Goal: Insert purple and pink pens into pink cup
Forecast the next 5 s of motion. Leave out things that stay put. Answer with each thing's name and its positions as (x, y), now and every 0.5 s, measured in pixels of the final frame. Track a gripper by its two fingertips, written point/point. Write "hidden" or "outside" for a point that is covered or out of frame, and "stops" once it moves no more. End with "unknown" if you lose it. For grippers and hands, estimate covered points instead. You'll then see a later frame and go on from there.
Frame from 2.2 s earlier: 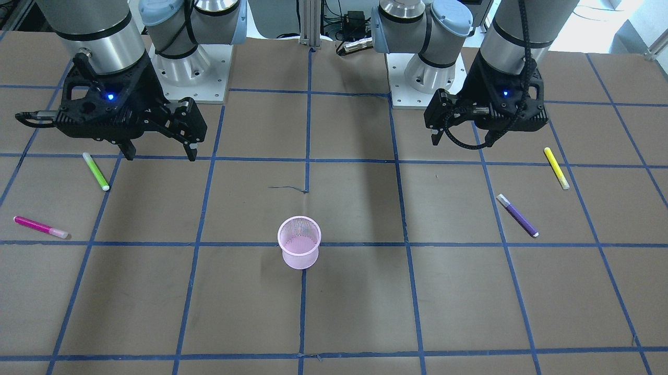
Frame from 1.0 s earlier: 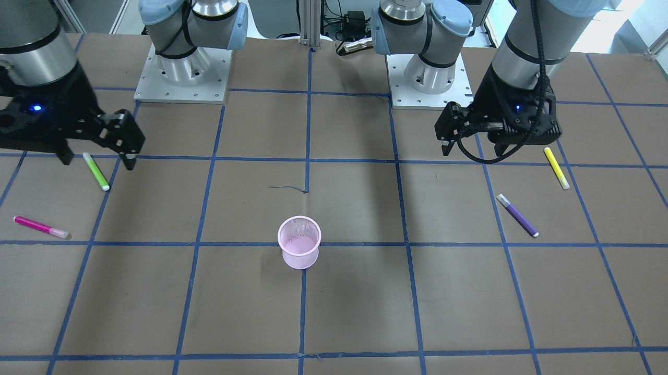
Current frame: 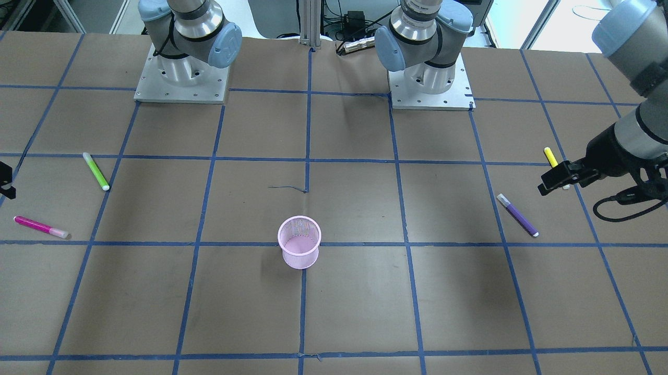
pink pen: (41, 227) (41, 227) (41, 227) (41, 227) (41, 227) (41, 228) (41, 228) (42, 229) (38, 229) (81, 230) (152, 228)
purple pen: (518, 216) (518, 216) (518, 216) (518, 216) (518, 216) (530, 214) (544, 212) (557, 211) (556, 208) stops
robot's left gripper: (576, 185)/(539, 192) (569, 207)/(538, 216) (563, 222)/(533, 231) (552, 227)/(523, 236) (540, 230)/(520, 236) (534, 233)/(525, 236) (541, 235)/(536, 237) (577, 234)/(571, 236) (576, 233)/(569, 235) stops
robot's right gripper: (12, 195)/outside (10, 209)/outside (25, 206)/outside (38, 191)/(18, 225) (37, 201)/(16, 234) (36, 211)/(16, 240) (35, 222)/(27, 233) (33, 224)/(29, 230) (23, 223)/(19, 229) (75, 224)/(72, 231) (183, 220)/(181, 227)

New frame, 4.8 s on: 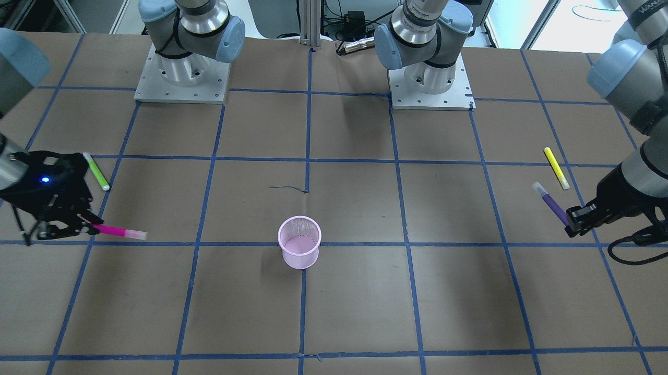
pink pen: (118, 231) (211, 221) (266, 222) (282, 237) (290, 242) (293, 242) stops
purple pen: (554, 206) (550, 205) (546, 205) (543, 206) hidden hidden hidden (349, 234) (335, 240) (325, 244) (320, 244)
robot's left gripper: (574, 232)/(566, 234) (568, 232)/(561, 234) (565, 233)/(558, 234) (562, 233)/(554, 235) (553, 243)/(545, 244) (517, 254)/(509, 256) (435, 263)/(426, 265) (362, 249)/(353, 251) (336, 256)/(328, 259) (328, 258)/(320, 260) (325, 257)/(317, 259)
robot's right gripper: (147, 223)/(144, 230) (223, 212)/(222, 219) (256, 214)/(258, 220) (277, 231)/(279, 238) (277, 227)/(283, 247) (244, 207)/(246, 245) (163, 180)/(132, 218) (171, 159)/(113, 178) (179, 149)/(120, 148) (177, 147)/(122, 140) (179, 150)/(124, 144)

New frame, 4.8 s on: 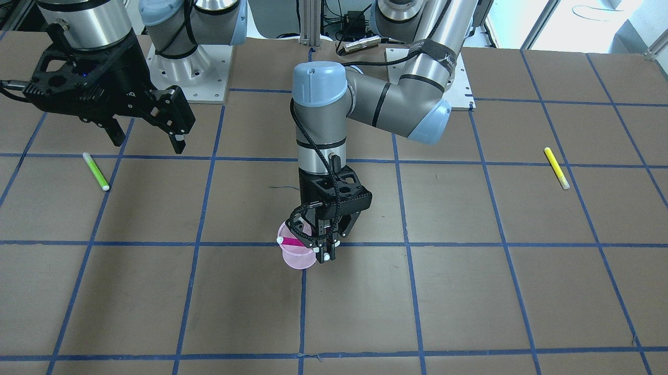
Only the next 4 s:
purple pen: (324, 244) (313, 243) (307, 243) stops
robot's left gripper: (328, 258)/(320, 260) (317, 253)/(308, 255) (327, 243)/(289, 252) (357, 234)/(311, 243) (431, 208)/(385, 213) (483, 172)/(436, 170) (482, 145)/(436, 144) (495, 136)/(448, 139) (486, 137)/(440, 140)

